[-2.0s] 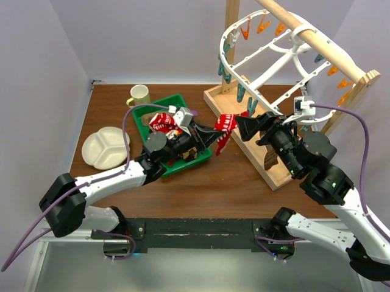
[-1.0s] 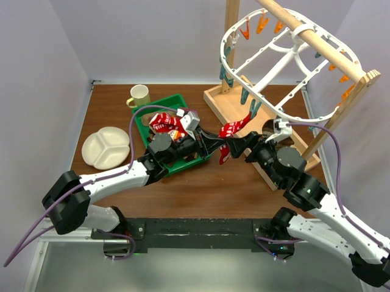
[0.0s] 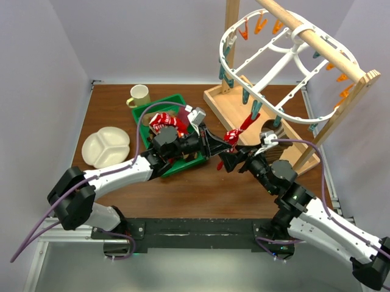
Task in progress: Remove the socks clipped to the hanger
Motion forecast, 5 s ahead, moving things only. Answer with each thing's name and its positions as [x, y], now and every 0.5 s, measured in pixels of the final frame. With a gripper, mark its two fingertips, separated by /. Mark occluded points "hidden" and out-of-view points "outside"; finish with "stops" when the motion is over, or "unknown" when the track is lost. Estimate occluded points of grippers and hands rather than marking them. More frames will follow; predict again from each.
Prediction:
red patterned sock: [232, 140] [230, 142] [231, 141] [229, 142] [229, 143] [230, 144] [230, 144] [232, 144] [234, 142] [228, 157] [227, 158]
brown striped sock: [272, 141] [261, 140] [273, 142] [263, 140] stops
robot's left gripper: [231, 145]/[231, 145] [231, 145]/[232, 147] [233, 130]/[238, 136] [235, 110]/[243, 118] [240, 103]/[249, 113] [245, 101]/[255, 110] [250, 99]/[259, 107] [256, 100]/[261, 104] [259, 99]/[262, 101] [258, 97]/[264, 103] [245, 109]/[255, 119]
robot's right gripper: [219, 152]/[235, 146] [223, 149]/[223, 149] [222, 149]/[222, 149] [220, 150]/[220, 150] [221, 152]/[221, 152] [221, 152]/[221, 152] stops

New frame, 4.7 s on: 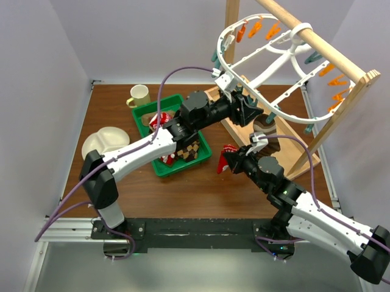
red patterned sock: [228, 158] [227, 159] [206, 151] [173, 138] [166, 141] [168, 139] [169, 136] [169, 134] stops
robot's left gripper: [253, 100]/[263, 110] [238, 111]/[248, 121] [214, 111]/[227, 119] [154, 107]/[172, 107] [149, 111]/[169, 112] [152, 111]/[172, 112] [154, 109]/[174, 111] [170, 109]/[188, 113] [210, 112]/[223, 123] [241, 123]/[250, 137] [258, 124]/[264, 137]
robot's right gripper: [224, 153]/[224, 153] [223, 154]/[223, 154] [212, 149]/[212, 149] [177, 129]/[177, 129] [162, 146]/[162, 146] [160, 146]/[171, 141] [165, 145]/[179, 139] [180, 152]/[194, 146] [209, 163]/[224, 156] [225, 172]/[240, 167] [229, 174]/[245, 169]

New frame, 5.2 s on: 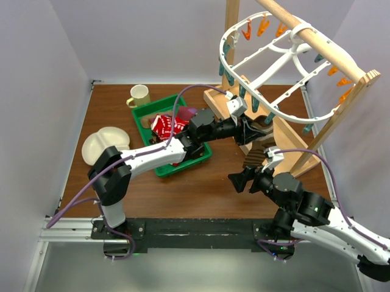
brown striped sock: [260, 141] [249, 135] [242, 141] [241, 140] [239, 142] [239, 144] [239, 143] [240, 143] [240, 143] [238, 143] [235, 142]
robot's left gripper: [263, 128]/[266, 133] [253, 121]/[253, 121] [247, 129]/[247, 129] [245, 135]/[245, 135] [244, 136]/[244, 136] [244, 136]/[244, 136] [245, 135]/[245, 135] [245, 136]/[245, 136] [245, 136]/[245, 136] [244, 136]/[244, 136] [240, 134]/[240, 134]
robot's right gripper: [229, 175]/[246, 170] [232, 166]/[249, 161] [239, 150]/[256, 142] [237, 137]/[255, 130] [240, 127]/[258, 125] [244, 119]/[261, 119] [251, 108]/[267, 111] [252, 104]/[263, 105] [257, 103]/[261, 103] [256, 104]/[260, 104] [249, 103]/[265, 105]

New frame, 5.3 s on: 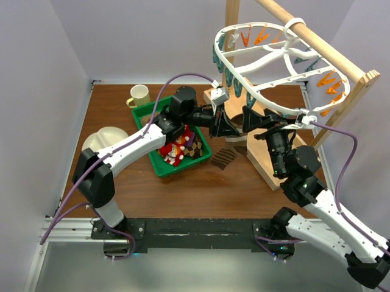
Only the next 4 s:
brown striped sock: [233, 142] [224, 137] [210, 127] [196, 119] [184, 121] [183, 130] stops
robot's left gripper: [240, 133]/[240, 133] [232, 128]/[232, 128] [214, 114]/[214, 114] [194, 96]/[194, 96] [174, 102]/[174, 102] [164, 127]/[164, 127] [158, 116]/[171, 114] [168, 110]/[186, 112] [188, 133]/[204, 142]
robot's right gripper: [246, 106]/[266, 108] [246, 115]/[265, 116] [238, 128]/[258, 128] [238, 138]/[258, 136] [241, 142]/[260, 139] [241, 145]/[260, 141] [241, 145]/[260, 141] [238, 145]/[257, 142] [235, 145]/[254, 142]

